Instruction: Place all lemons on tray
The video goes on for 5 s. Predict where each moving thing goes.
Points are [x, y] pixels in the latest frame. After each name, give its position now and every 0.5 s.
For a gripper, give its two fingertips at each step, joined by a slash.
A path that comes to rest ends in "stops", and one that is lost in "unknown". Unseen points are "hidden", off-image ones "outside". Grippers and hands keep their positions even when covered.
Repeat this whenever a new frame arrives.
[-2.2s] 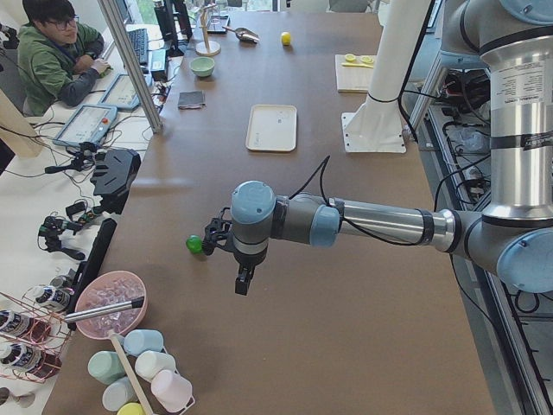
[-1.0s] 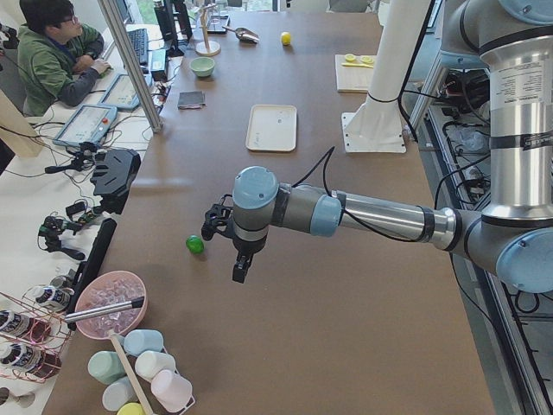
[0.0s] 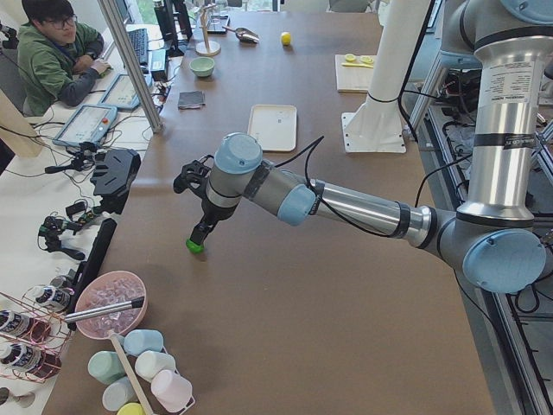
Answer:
green lime: [195, 245] [195, 245] [195, 245] [195, 245] [195, 245] [196, 246] [196, 246] [196, 246] [197, 223] [199, 197] hidden
robot's left gripper: [200, 242]/[219, 218] [196, 235]/[217, 213] [192, 236]/[214, 218] [183, 250]/[205, 233] [180, 248]/[201, 234] [181, 245]/[202, 232] [186, 253]/[206, 240] [186, 250]/[204, 238] [187, 240]/[198, 233] [189, 205]/[198, 197] [225, 166]/[231, 158]
robot's right gripper: [283, 8]/[278, 1] [279, 6]/outside [275, 10]/[273, 2] [273, 21]/[272, 13] [272, 27]/[271, 19] stops

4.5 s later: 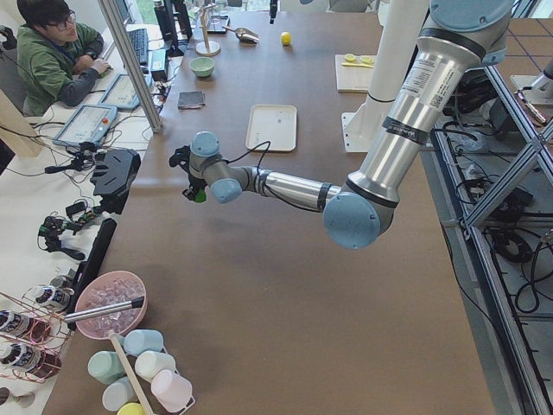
green lime: [199, 195] hidden hidden [264, 131] hidden hidden hidden hidden hidden hidden hidden
robot's left gripper: [190, 202]/[199, 195] [227, 164]/[233, 155] [248, 144]/[252, 135] [260, 132]/[263, 123] [254, 132]/[261, 115] [242, 143]/[252, 126] stops
robot's right gripper: [272, 27]/[271, 19] [272, 27]/[272, 19] [272, 27]/[272, 19] [272, 27]/[272, 19] [273, 28]/[272, 20] [284, 28]/[279, 20] [290, 28]/[280, 20] [292, 28]/[279, 22] [290, 29]/[276, 25] [290, 34]/[277, 31] [290, 39]/[277, 36]

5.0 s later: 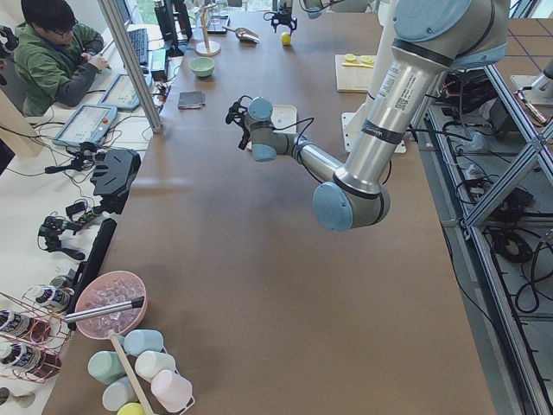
yellow lemon: [286, 38] [286, 38] [286, 38] [279, 38] [275, 47] [275, 70] [275, 94] [276, 114] stops
robot's left gripper: [243, 146]/[252, 129] [243, 146]/[252, 129] [243, 146]/[252, 129] [243, 146]/[252, 129] [243, 146]/[253, 129] [238, 155]/[249, 138] [237, 157]/[248, 140] [237, 159]/[248, 142] [220, 178]/[234, 161] [190, 214]/[210, 196] [200, 290]/[222, 268]
robot's right gripper: [290, 39]/[277, 36] [292, 42]/[278, 39] [292, 43]/[280, 41] [286, 44]/[277, 41] [279, 57]/[274, 53] [276, 87]/[276, 84] [275, 113]/[277, 107] [265, 105]/[269, 97] [265, 79]/[265, 70] [272, 42]/[268, 32] [285, 18]/[282, 10]

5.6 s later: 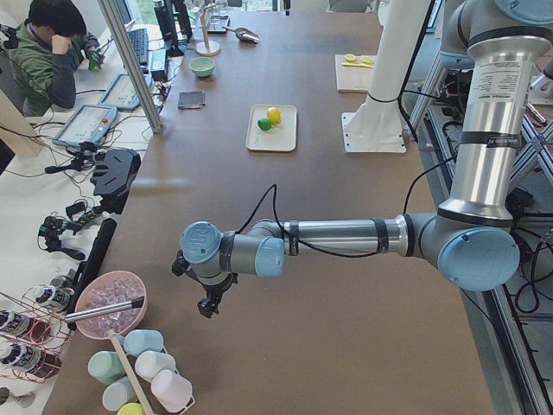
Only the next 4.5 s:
robot's left gripper: [213, 309]/[231, 283] [230, 306]/[245, 277] [242, 294]/[257, 265] [242, 291]/[257, 263] stops

